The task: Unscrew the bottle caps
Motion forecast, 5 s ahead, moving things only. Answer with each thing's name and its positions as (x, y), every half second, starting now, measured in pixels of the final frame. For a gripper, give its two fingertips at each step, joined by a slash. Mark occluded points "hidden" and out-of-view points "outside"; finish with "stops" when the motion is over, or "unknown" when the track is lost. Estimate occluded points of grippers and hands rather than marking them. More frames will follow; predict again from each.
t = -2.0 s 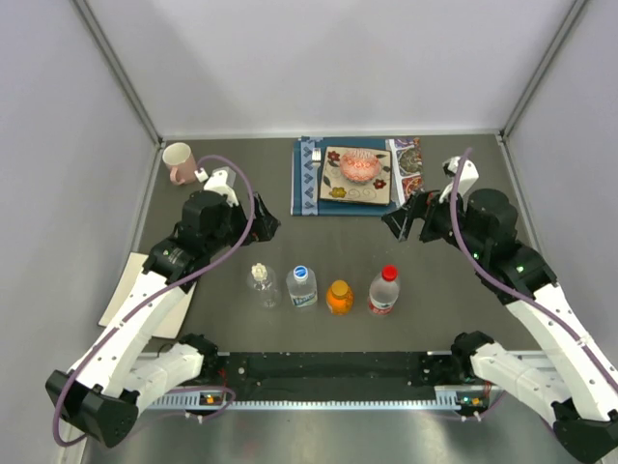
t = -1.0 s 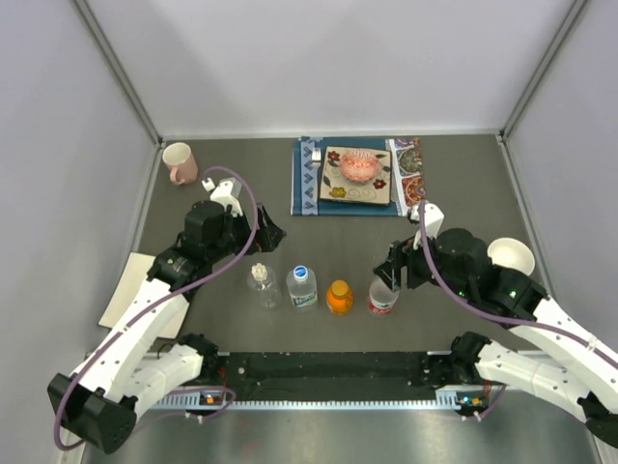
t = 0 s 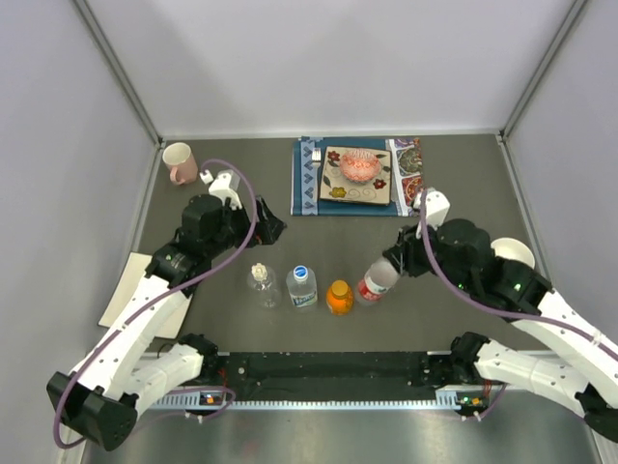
clear bottle with red label: (377, 280) (360, 219) (330, 229) (321, 225) (322, 221) (325, 222) (328, 217) (330, 197) stops
robot's left gripper: (255, 226)/(285, 224) (277, 155)/(301, 164) (322, 188)/(323, 202) (325, 199)/(328, 222) (332, 207)/(335, 231) (340, 215)/(342, 239) (340, 221)/(342, 237) (334, 196)/(346, 212) (324, 188)/(343, 202) stops
robot's right gripper: (386, 251)/(395, 246) (375, 181)/(385, 177) (353, 186)/(359, 184) (343, 177)/(348, 175) (345, 171)/(349, 168) (347, 172)/(352, 169) (349, 174)/(355, 171) (366, 163)/(384, 157) (364, 143)/(381, 145) (355, 141)/(369, 143) (353, 143)/(361, 144)

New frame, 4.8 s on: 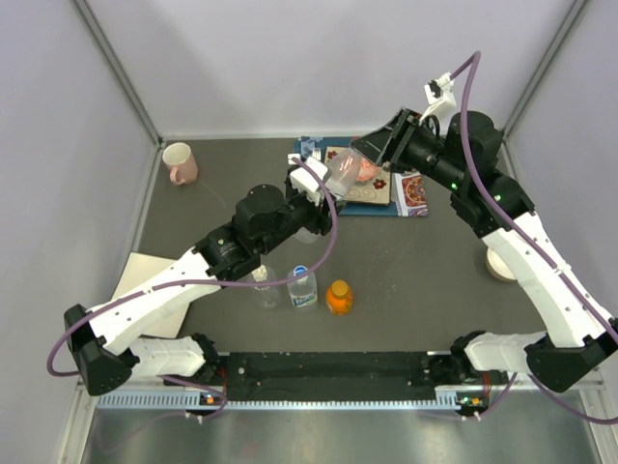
clear bottle with red label: (328, 194) (328, 200) (334, 215) (336, 231) (337, 239) (339, 218) (335, 206) (332, 202) (332, 201) (333, 208) (334, 223)
red bottle cap: hidden (356, 152) (366, 165) (370, 188) (372, 199) (375, 174) hidden hidden hidden hidden (369, 178)
robot's left gripper: (324, 189)/(344, 204) (325, 190)/(344, 205) (343, 213)/(354, 232) (349, 235)/(345, 255) (349, 249)/(339, 267) (346, 213)/(353, 233) (329, 198)/(348, 214) (326, 197)/(346, 212) (326, 197)/(345, 212) (330, 202)/(349, 219) (340, 219)/(348, 240)
robot's right gripper: (353, 142)/(363, 145) (353, 144)/(360, 145) (362, 167)/(367, 161) (370, 197)/(373, 185) (373, 213)/(374, 201) (374, 189)/(392, 156) (361, 151)/(386, 151) (354, 151)/(376, 154) (358, 152)/(366, 153) (360, 159)/(366, 158) (360, 179)/(365, 172)

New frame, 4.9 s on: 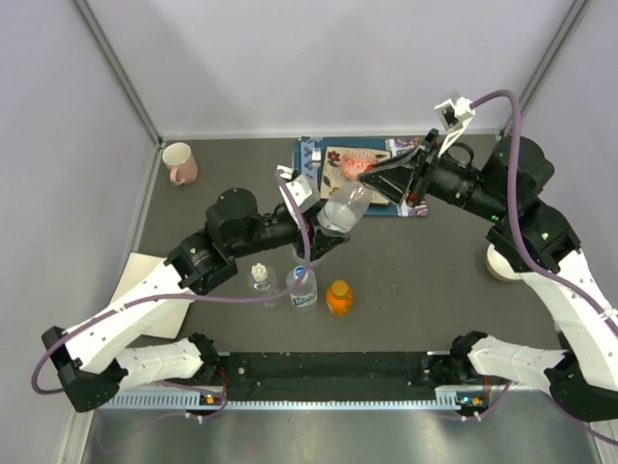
clear bottle with red label: (334, 220) (336, 234) (338, 247) (340, 253) (342, 243) (341, 219) (327, 187) (322, 183) (324, 188) stops
red bottle cap: (368, 174) (373, 194) (377, 214) (381, 223) (381, 205) (373, 175) (350, 133) (344, 132) (348, 141) stops
robot's left gripper: (339, 215)/(349, 235) (352, 244)/(346, 263) (349, 264)/(336, 279) (350, 263)/(338, 278) (354, 247)/(346, 264) (354, 224)/(352, 243) (331, 182)/(345, 197) (313, 183)/(334, 193) (313, 185)/(334, 194) stops
robot's right gripper: (361, 175)/(366, 170) (366, 206)/(367, 193) (368, 232)/(366, 218) (368, 228)/(367, 214) (364, 232)/(364, 204) (362, 234)/(370, 190) (381, 184)/(410, 165) (388, 128)/(417, 130) (353, 127)/(380, 131) (343, 133)/(364, 134) (346, 135)/(360, 135)

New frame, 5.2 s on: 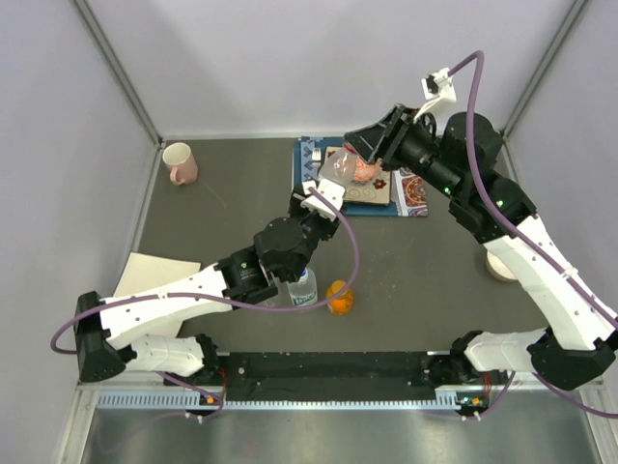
clear bottle with red label: (325, 191) (325, 193) (333, 208) (340, 243) (340, 245) (332, 221) (316, 214) (298, 213) (288, 213) stops
red bottle cap: (351, 145) (351, 148) (366, 162) (378, 207) (385, 218) (420, 185) hidden hidden hidden hidden (394, 252)
robot's left gripper: (317, 187)/(338, 197) (319, 190)/(339, 201) (343, 205)/(354, 223) (359, 248)/(351, 266) (351, 257)/(340, 273) (348, 227)/(348, 242) (307, 201)/(316, 218) (294, 208)/(305, 224) stops
robot's right gripper: (346, 136)/(358, 137) (347, 142)/(356, 142) (360, 158)/(366, 151) (369, 212)/(369, 197) (374, 230)/(372, 214) (425, 170)/(434, 162) (406, 225)/(416, 226) (399, 241)/(408, 242) (396, 244)/(405, 245) (394, 244)/(403, 245) (391, 246)/(407, 249)

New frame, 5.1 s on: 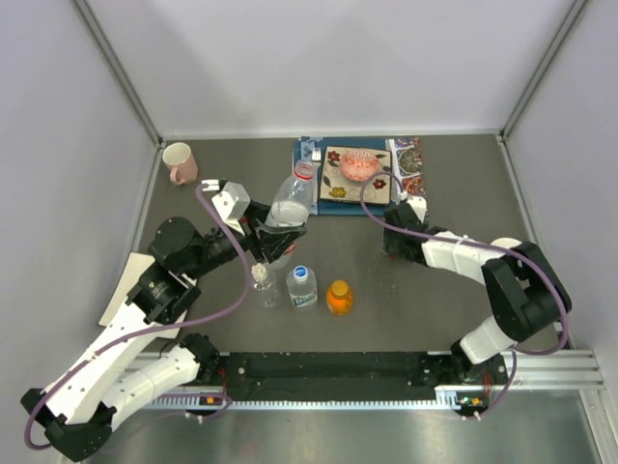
clear bottle with red label: (289, 215) (300, 214) (317, 217) (330, 220) (340, 220) (389, 198) (426, 221) stops
robot's left gripper: (294, 213)/(305, 228) (304, 213)/(316, 228) (327, 213)/(337, 228) (338, 219)/(347, 235) (334, 210)/(351, 239) (292, 192)/(321, 219) (267, 204)/(298, 228) (268, 209)/(298, 234) (271, 211)/(302, 234) stops
robot's right gripper: (390, 248)/(410, 250) (396, 158)/(421, 163) (356, 175)/(374, 164) (343, 179)/(357, 171) (351, 180)/(356, 177) (415, 156)/(425, 156) (440, 187)/(451, 189) (442, 190)/(452, 193) (439, 189)/(449, 192) (428, 195)/(449, 200) (426, 192)/(447, 197)

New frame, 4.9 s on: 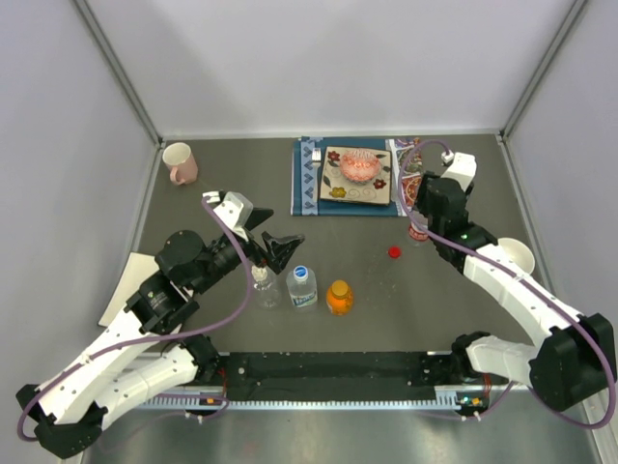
small orange juice bottle: (339, 298) (339, 298) (339, 298) (339, 298) (339, 298) (339, 298) (341, 289) (344, 249) (344, 222) (335, 218) (326, 215)
robot's left gripper: (274, 212)/(303, 236) (275, 212)/(304, 236) (276, 212)/(305, 237) (267, 207)/(300, 225) (243, 206)/(281, 215) (242, 211)/(279, 220) (246, 214)/(282, 224) (246, 214)/(283, 224) (248, 170)/(282, 176) (317, 191)/(318, 213) (332, 214)/(332, 243)
robot's right gripper: (427, 192)/(447, 197) (422, 192)/(447, 198) (418, 187)/(448, 194) (389, 184)/(419, 181) (333, 285)/(355, 267) (326, 283)/(349, 268) (332, 289)/(350, 278) (343, 276)/(354, 269) (355, 194)/(369, 191) (344, 200)/(353, 197) (337, 194)/(343, 190)

